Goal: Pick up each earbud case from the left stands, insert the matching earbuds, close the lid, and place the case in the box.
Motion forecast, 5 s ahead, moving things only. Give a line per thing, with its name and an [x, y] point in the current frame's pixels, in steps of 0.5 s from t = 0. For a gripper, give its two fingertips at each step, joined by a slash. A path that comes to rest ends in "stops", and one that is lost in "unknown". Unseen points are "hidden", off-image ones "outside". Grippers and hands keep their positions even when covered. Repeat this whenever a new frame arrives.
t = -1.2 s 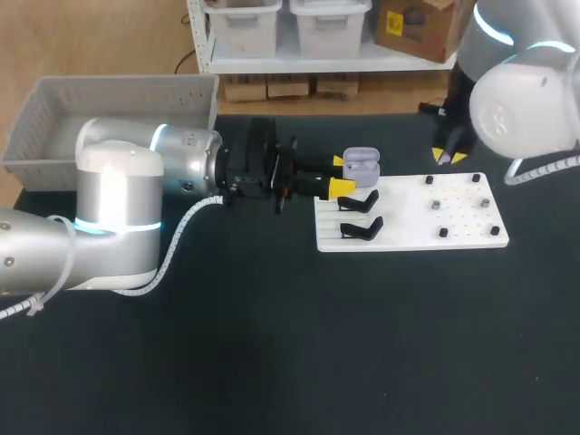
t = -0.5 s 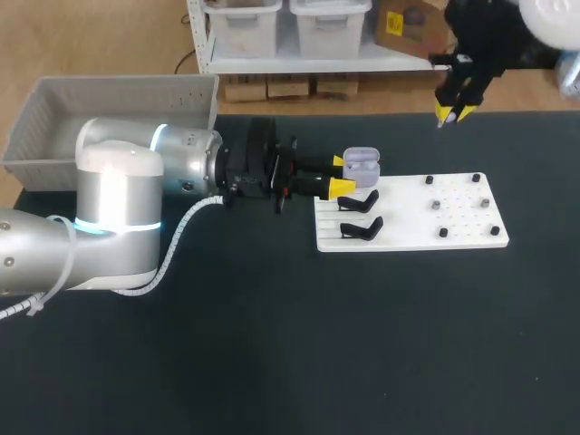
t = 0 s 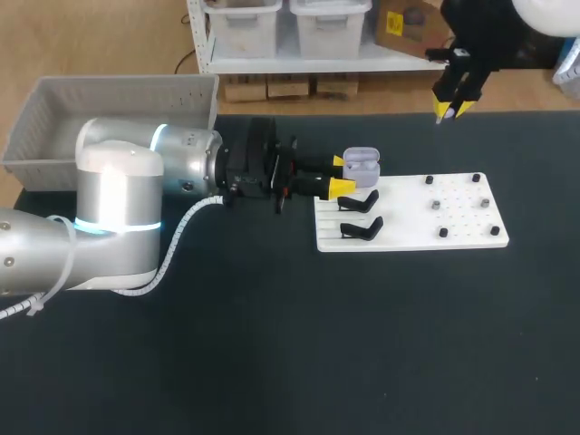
lavender earbud: [446, 115] [425, 107] [389, 122] [372, 139] [359, 153] [359, 155] [358, 157] [357, 158] [357, 160] stops
robot's right gripper: [441, 115]/[451, 115] [420, 107]/[430, 105] [384, 123]/[393, 119] [360, 147]/[369, 142] [353, 155]/[362, 149] [353, 156]/[362, 151] [353, 158]/[362, 153] [351, 159]/[360, 154] [352, 161]/[361, 156] [351, 163]/[360, 158] [337, 151]/[366, 135]

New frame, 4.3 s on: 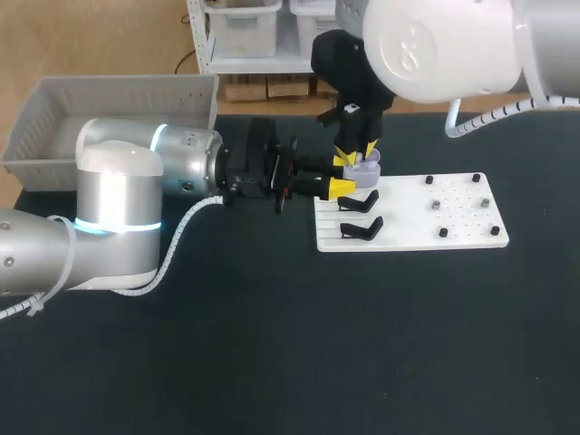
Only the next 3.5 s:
lavender earbud case: [362, 168] [362, 168] [362, 168] [362, 168] [353, 163] [345, 159] [336, 154] [230, 115]
robot's left gripper: [356, 172]/[355, 184] [356, 172]/[355, 184] [356, 172]/[355, 184] [356, 172]/[355, 184] [356, 172]/[355, 184] [356, 172]/[355, 184] [330, 154]/[329, 165] [220, 116]/[223, 127]
robot's right gripper: [352, 162]/[360, 157] [347, 165]/[362, 156] [354, 120]/[409, 102] [369, 128]/[424, 125] [367, 148]/[421, 142] [371, 128]/[426, 119] [414, 85]/[477, 73] [428, 101]/[492, 89]

